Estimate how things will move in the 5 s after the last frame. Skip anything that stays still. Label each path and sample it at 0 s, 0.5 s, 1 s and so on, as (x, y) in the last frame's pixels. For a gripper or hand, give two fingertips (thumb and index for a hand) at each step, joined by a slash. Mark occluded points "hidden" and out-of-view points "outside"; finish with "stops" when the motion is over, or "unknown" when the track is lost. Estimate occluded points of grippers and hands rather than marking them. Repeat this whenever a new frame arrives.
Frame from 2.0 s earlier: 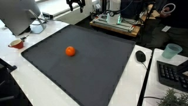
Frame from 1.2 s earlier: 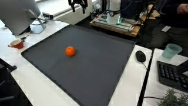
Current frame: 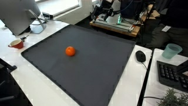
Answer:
white ring VR controller: hidden (173, 15) (181, 20) (180, 17) (179, 14) (172, 25) (177, 19) (174, 22) (170, 26) (169, 27) (169, 25)
human hand: outside (172, 12)/(171, 17) (179, 18)/(179, 24) (178, 14)/(178, 21) (177, 11)/(176, 18) (171, 23)/(171, 28) (176, 17)/(175, 24) (173, 20)/(172, 26) (168, 24)/(167, 30) (168, 25)/(166, 31) (168, 23)/(166, 29)
gripper: (95, 20)/(104, 20) (95, 22)/(102, 22) (99, 25)/(105, 23) (98, 30)/(100, 26) (97, 34)/(97, 29) (94, 37)/(94, 31) (89, 44)/(89, 37) (89, 45)/(88, 37) (81, 48)/(81, 40) (79, 53)/(79, 45) (80, 54)/(79, 47)

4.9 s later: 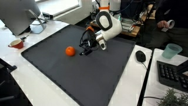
white ring VR controller: (169, 24) (167, 29) (166, 31) (164, 31) (163, 33) (163, 32) (164, 31) (166, 29) (166, 28) (172, 23) (174, 22)
human hand: (168, 23)/(167, 28) (166, 26)/(165, 32) (164, 29)/(163, 35) (163, 29)/(162, 36) (162, 30)/(160, 37) (161, 30)/(160, 37) (163, 28)/(161, 35) (165, 25)/(163, 32) (165, 25)/(163, 31) (170, 20)/(168, 27) (172, 19)/(170, 26)
gripper: (80, 54)/(80, 47) (78, 53)/(78, 46) (75, 52)/(75, 45) (74, 54)/(75, 47) (73, 55)/(74, 47) (71, 55)/(72, 48) (70, 55)/(71, 48) (70, 54)/(72, 48) (69, 52)/(70, 46) stops

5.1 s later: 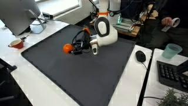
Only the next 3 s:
gripper: (69, 52)/(71, 46) (69, 52)/(71, 46) (70, 54)/(72, 48) (71, 55)/(73, 47) (77, 49)/(78, 42) (96, 42)/(93, 36) (114, 30)/(106, 28)

